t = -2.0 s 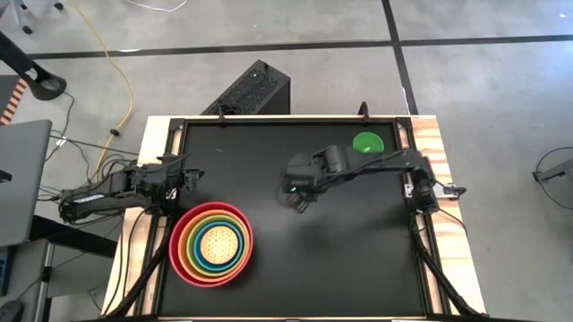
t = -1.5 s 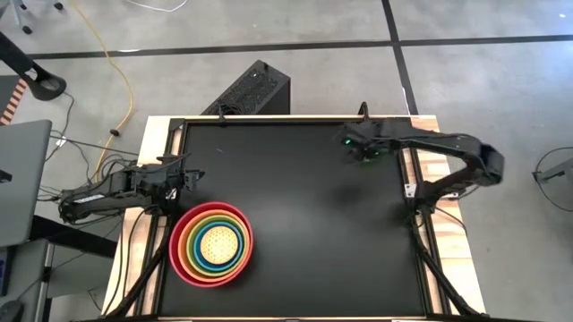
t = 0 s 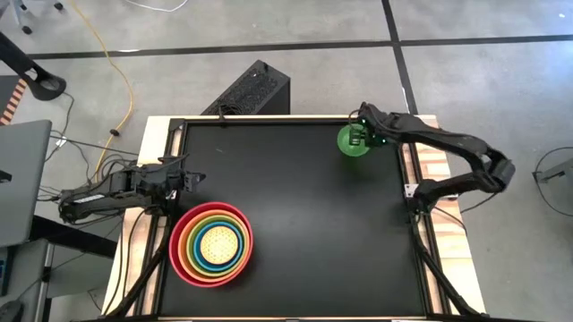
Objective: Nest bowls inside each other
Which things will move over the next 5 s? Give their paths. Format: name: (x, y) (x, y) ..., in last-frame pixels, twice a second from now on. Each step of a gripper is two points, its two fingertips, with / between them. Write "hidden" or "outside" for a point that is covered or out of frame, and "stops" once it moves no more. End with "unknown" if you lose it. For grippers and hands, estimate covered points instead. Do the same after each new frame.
small green bowl: (355, 140) (303, 168) (224, 223) (212, 246) (215, 245) (218, 243) (220, 243) stops
right gripper: (355, 145)/(354, 151) (306, 172)/(310, 179) (229, 228)/(236, 232) (221, 246)/(230, 248) (223, 243)/(232, 245) (225, 241)/(234, 242) (225, 238)/(234, 241) (227, 233)/(236, 238) (240, 216)/(247, 222) (259, 197)/(264, 204) (303, 177)/(305, 185)

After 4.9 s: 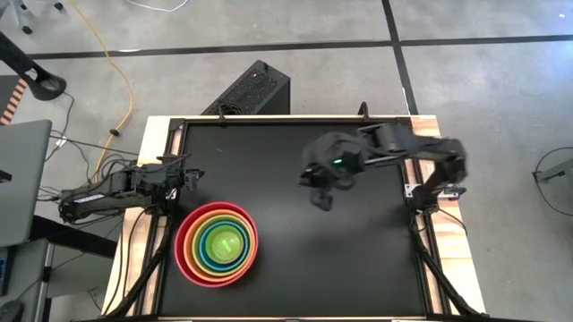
left gripper: (205, 174)/(205, 172) (206, 176)/(206, 174) (213, 178)/(213, 174) (221, 179)/(220, 173) (226, 180)/(225, 173) stops
right gripper: (298, 177)/(300, 184) (324, 179)/(323, 186) (333, 186)/(333, 192) (343, 194)/(342, 197) (348, 199)/(348, 201) stops

